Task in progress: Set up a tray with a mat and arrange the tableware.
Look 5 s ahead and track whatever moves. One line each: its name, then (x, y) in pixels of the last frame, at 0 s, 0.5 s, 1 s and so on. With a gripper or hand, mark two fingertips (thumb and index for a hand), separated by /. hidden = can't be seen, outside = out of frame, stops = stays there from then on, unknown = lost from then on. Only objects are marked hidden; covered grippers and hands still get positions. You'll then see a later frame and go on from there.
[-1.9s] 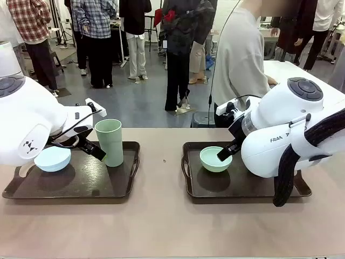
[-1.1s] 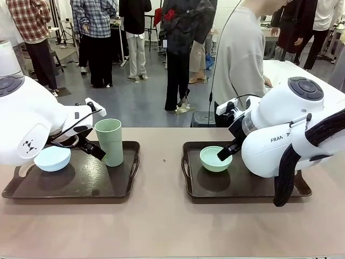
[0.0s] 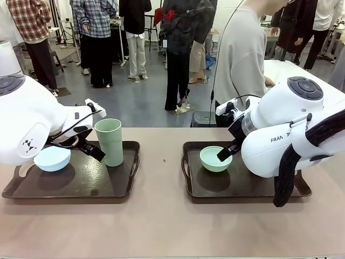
light blue cloth mat: hidden hidden hidden hidden (284, 79) (242, 81) (200, 84) (167, 89) (140, 94) (120, 105) (98, 108)
hand on the left: outside outside outside outside (280, 71)/(287, 71) (237, 72)/(238, 73) (193, 74)/(190, 76) (161, 77)/(156, 79) (137, 82)/(132, 82) (113, 92)/(106, 93) (88, 97)/(79, 99)
hand on the right: (272, 84)/(277, 86) outside outside outside (275, 74)/(278, 80) (242, 77)/(245, 83) (209, 79)/(212, 85) (180, 85)/(183, 91) (153, 91)/(154, 99) (136, 98)/(140, 105) (119, 99)/(122, 105)
robot's left gripper: (101, 161)/(84, 149) (92, 163)/(73, 153) (64, 183)/(44, 170) (63, 184)/(43, 171) (32, 167)/(16, 162) outside outside outside outside stops
robot's right gripper: (238, 146)/(220, 158) (232, 153)/(210, 163) (269, 178)/(240, 189) (270, 178)/(241, 189) (300, 159)/(272, 157) (342, 139)/(336, 113) outside outside outside stops

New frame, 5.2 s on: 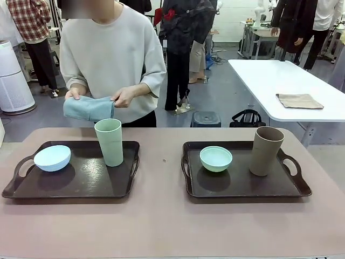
light blue cloth mat: (88, 108) (85, 110) (79, 112) (79, 112) (86, 111) (93, 110) (99, 107) (104, 104) (105, 105) (106, 105) (108, 105)
hand on the left: (78, 99)/(67, 101) (71, 100)/(59, 103) (65, 102)/(53, 104) (66, 103)/(54, 105) (73, 102)/(61, 104) (78, 104)/(68, 106) (86, 108)/(78, 112) (93, 112)/(88, 117) (87, 108)/(89, 114) (97, 89)/(99, 95) (99, 86)/(99, 91)
hand on the right: (111, 99)/(114, 105) (108, 100)/(113, 106) (103, 102)/(107, 108) (104, 101)/(108, 108) (111, 102)/(115, 109) (111, 96)/(117, 103) (108, 87)/(114, 95) (106, 82)/(112, 90) stops
robot's left gripper: outside outside outside outside outside outside outside outside outside outside (6, 127)/outside
robot's right gripper: outside outside outside outside outside outside (338, 166)/(326, 145) (263, 142)/(245, 134) (216, 135)/(200, 133) (215, 133)/(200, 131) (204, 122)/(191, 126)

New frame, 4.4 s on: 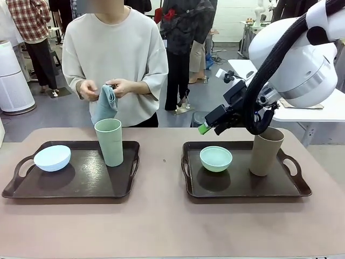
light blue cloth mat: (106, 105) (108, 105) (110, 105) (110, 105) (108, 105) (102, 101) (107, 102) (111, 103) (106, 100) (95, 96) (99, 96)
hand on the left: (96, 89)/(99, 96) (99, 86)/(99, 92) (101, 84)/(100, 88) (102, 82)/(101, 87) (100, 83)/(98, 86) (98, 81)/(94, 85) (95, 83)/(92, 86) (93, 84)/(89, 88) (87, 74)/(84, 78) (79, 57)/(77, 60) (82, 58)/(81, 63)
hand on the right: (106, 83)/(112, 89) (105, 83)/(111, 89) (104, 83)/(110, 88) (104, 83)/(109, 88) (107, 81)/(110, 86) (104, 81)/(100, 84) (116, 83)/(112, 86) (128, 84)/(125, 87) (132, 90)/(131, 94) (130, 98)/(133, 104) (123, 98)/(119, 105)
robot's left gripper: outside outside (30, 127)/outside (24, 136)/outside (24, 136)/outside (30, 133)/(1, 135) (29, 144)/(2, 145) (30, 147)/(3, 147) (31, 150)/(6, 149) (40, 150)/(15, 151) (46, 152)/(21, 153)
robot's right gripper: (215, 133)/(200, 132) (211, 125)/(197, 126) (174, 124)/(166, 132) (154, 125)/(153, 134) (149, 127)/(149, 135) (143, 134)/(146, 145) (136, 135)/(137, 148) (122, 133)/(122, 144) (117, 135)/(115, 146) (113, 140)/(112, 151) (114, 141)/(113, 152)

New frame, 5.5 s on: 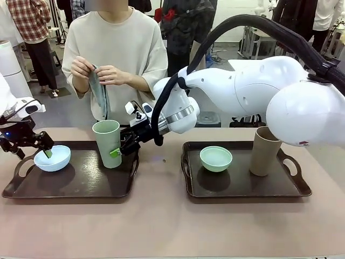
light blue bowl: (52, 158) (52, 158) (52, 159) (53, 160) (53, 160) (46, 136) (38, 116) (36, 109) stops
tall green cup: (108, 143) (107, 142) (107, 142) (106, 141) (106, 141) (96, 127) (83, 106) (78, 100) stops
light blue cloth mat: (99, 93) (99, 91) (97, 94) (101, 99) (101, 100) (105, 100) (100, 99) (98, 88) (95, 91) (82, 122) (72, 147)
hand on the left: (93, 67)/(91, 71) (88, 73)/(85, 76) (91, 69)/(86, 72) (97, 71)/(91, 75) (99, 74)/(91, 77) (98, 75)/(95, 78) (70, 68)/(61, 69) (49, 48)/(50, 53) (34, 51)/(45, 59) (19, 104)/(16, 109) (6, 144)/(0, 147)
hand on the right: (98, 69)/(95, 72) (102, 71)/(99, 73) (102, 74)/(98, 78) (101, 77)/(97, 81) (101, 77)/(98, 82) (103, 78)/(101, 82) (118, 80)/(115, 85) (136, 59)/(131, 65) (146, 65)/(141, 72) (141, 114)/(139, 122) (130, 148)/(132, 153)
robot's left gripper: (48, 156)/(23, 157) (45, 159)/(29, 160) (42, 161)/(32, 161) (39, 162)/(37, 162) (38, 160)/(37, 160) (32, 144)/(31, 144) (19, 109)/(18, 109) stops
robot's right gripper: (112, 143)/(111, 154) (109, 146)/(108, 154) (107, 150)/(108, 153) (107, 151)/(107, 152) (108, 149)/(108, 154) (103, 136)/(103, 146) (85, 111)/(83, 123) stops

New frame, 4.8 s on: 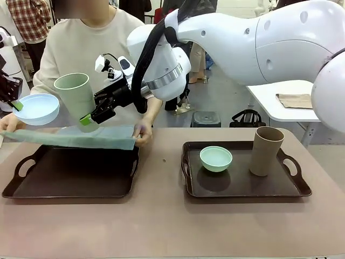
light blue bowl: (36, 109) (36, 109) (36, 109) (36, 109) (36, 109) (36, 109) (36, 109) (37, 113) (41, 134) (45, 145) (47, 147)
tall green cup: (78, 101) (78, 101) (78, 101) (78, 101) (78, 101) (78, 101) (78, 101) (80, 105) (86, 122) (88, 134) (90, 140)
light blue cloth mat: (73, 138) (70, 161) (71, 179) (68, 182) stops
hand on the left: (10, 131)/(0, 133) (0, 163)/(0, 168) outside (23, 147)/(29, 149) (43, 140)/(37, 147) (78, 134)/(72, 141) (108, 130)/(105, 135) outside outside outside outside
hand on the right: (134, 136)/(135, 142) (124, 165)/(127, 169) (118, 179)/(120, 194) (142, 145)/(144, 154) (141, 139)/(141, 144) (158, 133)/(161, 139) (173, 128)/(178, 135) (164, 128)/(169, 135) (163, 129)/(167, 135) outside outside
robot's left gripper: (19, 109)/(18, 109) (19, 109)/(18, 109) (19, 109)/(18, 109) (19, 109)/(18, 109) (19, 109)/(18, 109) (19, 109)/(18, 109) (19, 109)/(18, 109) (20, 110)/(19, 110) (25, 134)/(24, 134) (30, 147)/(29, 147) (33, 148)/(32, 148)
robot's right gripper: (86, 109)/(83, 121) (86, 109)/(83, 121) (86, 109)/(83, 121) (86, 109)/(83, 121) (86, 109)/(83, 121) (86, 109)/(83, 121) (86, 109)/(83, 121) (86, 110)/(83, 122) (91, 129)/(88, 140) (93, 141)/(90, 152) (95, 147)/(93, 157)

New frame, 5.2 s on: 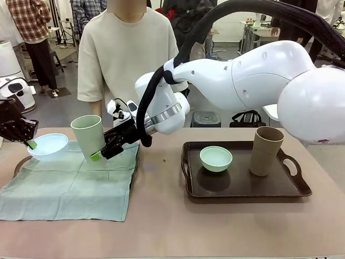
light blue bowl: (47, 147) (51, 152) (55, 157) (60, 161) stops
tall green cup: (90, 140) (93, 144) (96, 149) (97, 149) (98, 149) (100, 150) (105, 150) stops
beige cloth mat: hidden hidden hidden hidden hidden hidden (300, 101) (300, 101) (300, 101) (296, 99) (289, 97)
hand on the right: outside outside (192, 114)/(196, 119) outside (232, 123)/(237, 126) (253, 114)/(258, 116) (285, 103)/(292, 100) (295, 100)/(302, 100) (301, 100)/(306, 103) (301, 97)/(305, 103) (296, 93)/(300, 101)
robot's left gripper: (33, 148)/(32, 148) (36, 158)/(35, 158) (40, 158)/(39, 158) (46, 160)/(45, 160) (52, 163)/(39, 165) (53, 160)/(31, 162) (48, 155)/(28, 157) (43, 151)/(24, 151) (41, 134)/(20, 131) (58, 129)/(36, 126) (58, 129)/(36, 127)
robot's right gripper: (95, 147)/(93, 157) (99, 153)/(98, 164) (100, 153)/(100, 166) (100, 153)/(100, 165) (102, 151)/(101, 165) (108, 152)/(106, 164) (117, 144)/(113, 156) (135, 139)/(126, 149) (157, 141)/(138, 147) (186, 123)/(158, 128) (185, 122)/(157, 126)

